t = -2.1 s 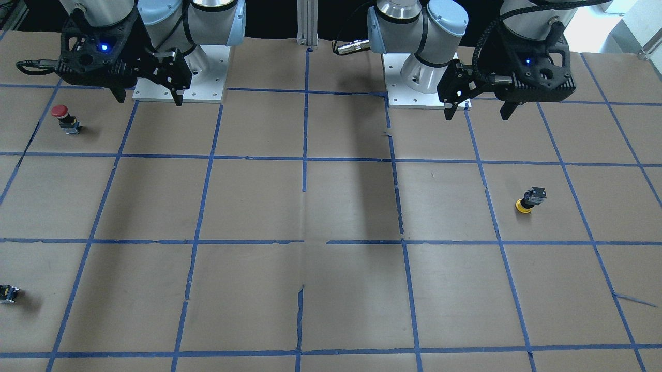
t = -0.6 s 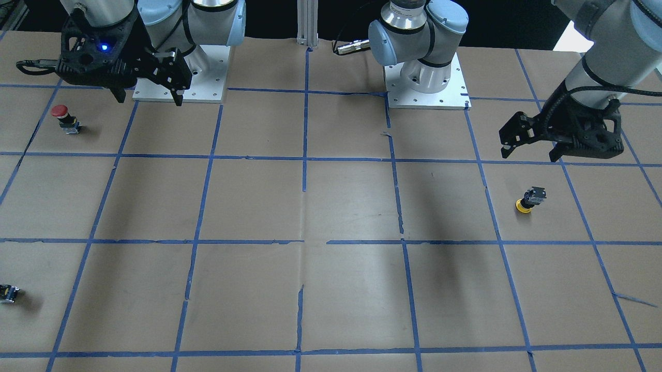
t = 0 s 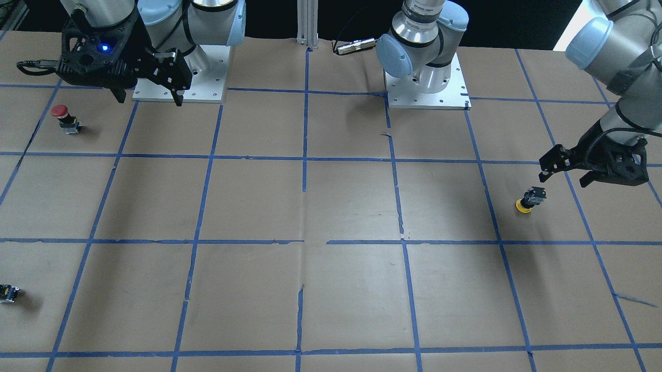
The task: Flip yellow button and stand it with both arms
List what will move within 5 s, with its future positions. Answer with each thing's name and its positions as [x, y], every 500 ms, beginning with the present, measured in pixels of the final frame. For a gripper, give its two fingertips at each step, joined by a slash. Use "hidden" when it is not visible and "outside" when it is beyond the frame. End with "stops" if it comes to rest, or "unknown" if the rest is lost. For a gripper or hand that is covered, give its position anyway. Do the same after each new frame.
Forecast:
yellow push button: [531, 199] [531, 199] [531, 199] [531, 199] [531, 199] [531, 200] [531, 200] [526, 199] [511, 195] [443, 180] [387, 157]
robot's left gripper: [579, 184]/[541, 180] [568, 198]/[534, 189] [559, 201]/[525, 193] [558, 201]/[524, 194] [555, 201]/[522, 194] [552, 201]/[521, 195] [548, 202]/[522, 196] [543, 200]/[528, 197] [521, 195]/[506, 192] [453, 186]/[439, 181] [385, 160]/[375, 150]
robot's right gripper: [179, 104]/[126, 101] [179, 104]/[127, 101] [177, 105]/[125, 102] [177, 105]/[125, 101] [177, 105]/[125, 102] [177, 107]/[126, 103] [175, 111]/[125, 103] [169, 116]/[122, 104] [167, 137]/[130, 116] [184, 149]/[167, 124] [187, 162]/[181, 134]

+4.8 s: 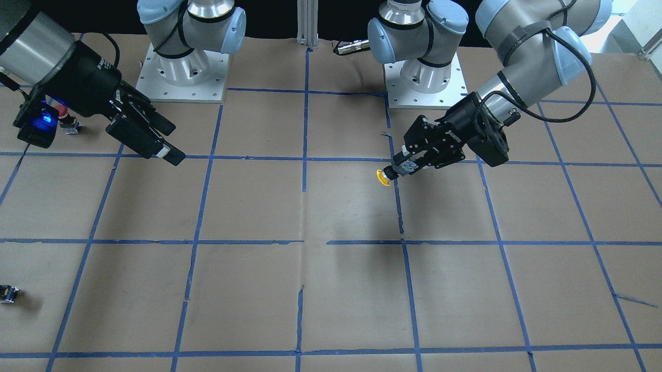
yellow push button: [398, 169] [366, 134] [333, 99] [308, 72] [305, 71] [305, 71] [304, 71] [304, 71] [302, 73] [301, 75] [256, 100]
robot's left gripper: [408, 171]/[396, 163] [354, 132]/[348, 118] [326, 95]/[324, 77] [313, 76]/[312, 57] [311, 78]/[311, 59] [311, 79]/[310, 59] [311, 79]/[310, 59] [311, 79]/[310, 60] [311, 80]/[310, 60] [313, 83]/[312, 53] [327, 97]/[323, 57]
robot's right gripper: [182, 158]/[174, 131] [204, 159]/[204, 128] [234, 142]/[234, 112] [264, 125]/[257, 98] [274, 105]/[265, 82] [282, 94]/[271, 73] [289, 90]/[277, 69] [291, 89]/[282, 74] [292, 88]/[286, 78] [290, 90]/[285, 80] [247, 114]/[245, 103]

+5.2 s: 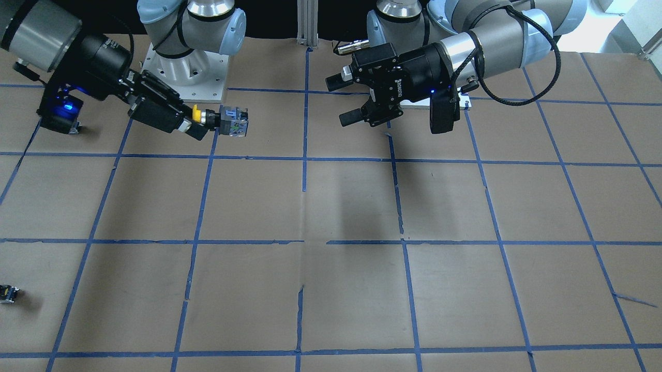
yellow push button: [221, 120] [151, 150] [80, 180] [41, 205] [35, 214] [34, 206] [32, 199] [33, 198] [36, 201] stops
robot's left gripper: [339, 120]/[327, 87] [367, 160]/[339, 144] [418, 167]/[376, 167] [474, 135]/[424, 137] [485, 125]/[435, 122] [483, 126]/[435, 121] [485, 127]/[437, 122] [496, 118]/[448, 117] stops
robot's right gripper: [205, 135]/[202, 125] [130, 165]/[124, 154] [62, 191]/[52, 176] [17, 219]/[8, 203] [22, 225]/[16, 209] [28, 216]/[22, 200] [19, 207]/[14, 191] [18, 208]/[14, 193] [21, 210]/[17, 194] [23, 210]/[19, 193] [24, 214]/[16, 185]

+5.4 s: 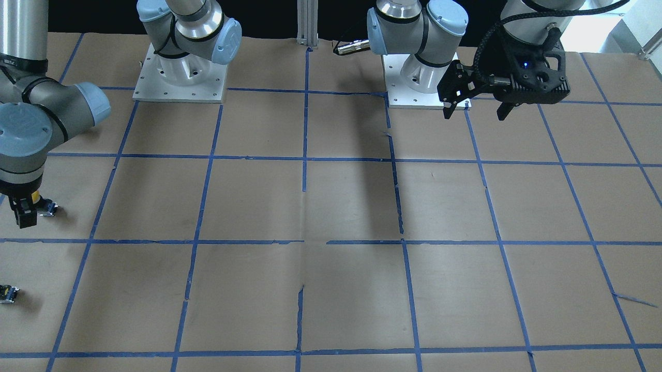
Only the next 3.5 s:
robot's right gripper: [21, 221]/[9, 186] [4, 226]/outside [29, 204]/[3, 169] [128, 172]/[86, 148] [178, 123]/[129, 114] [182, 111]/[133, 106] [183, 107]/[134, 101] [181, 106]/[132, 100]

